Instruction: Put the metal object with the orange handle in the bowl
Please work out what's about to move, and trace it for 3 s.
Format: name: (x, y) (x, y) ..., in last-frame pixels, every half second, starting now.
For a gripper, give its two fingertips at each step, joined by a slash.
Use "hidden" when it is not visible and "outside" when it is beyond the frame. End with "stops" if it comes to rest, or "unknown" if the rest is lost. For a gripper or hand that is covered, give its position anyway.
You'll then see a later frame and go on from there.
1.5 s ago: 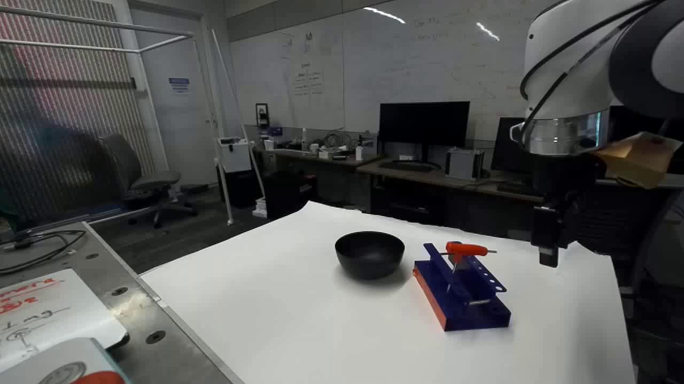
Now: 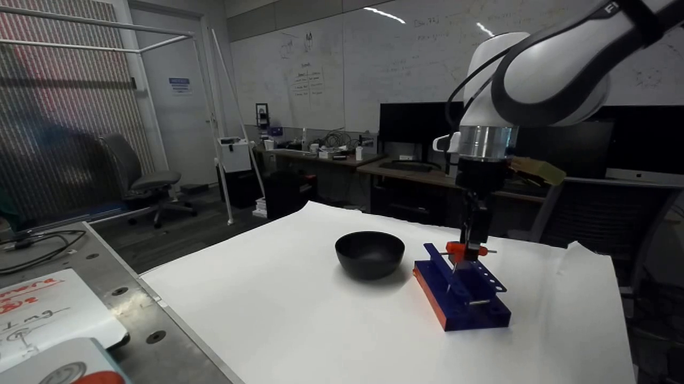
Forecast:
metal T-handle hex key with orange handle: (462, 257) (461, 234) (460, 212) (452, 200) (427, 205) (404, 219) (388, 233)
blue and orange tool stand: (461, 291) (458, 286) (456, 281) stops
gripper: (464, 246)/(470, 262) (460, 258)/(462, 264) (458, 228)/(460, 233) (455, 185)/(453, 190) (424, 208)/(418, 211) (403, 216)/(396, 217) (387, 235)/(380, 236)

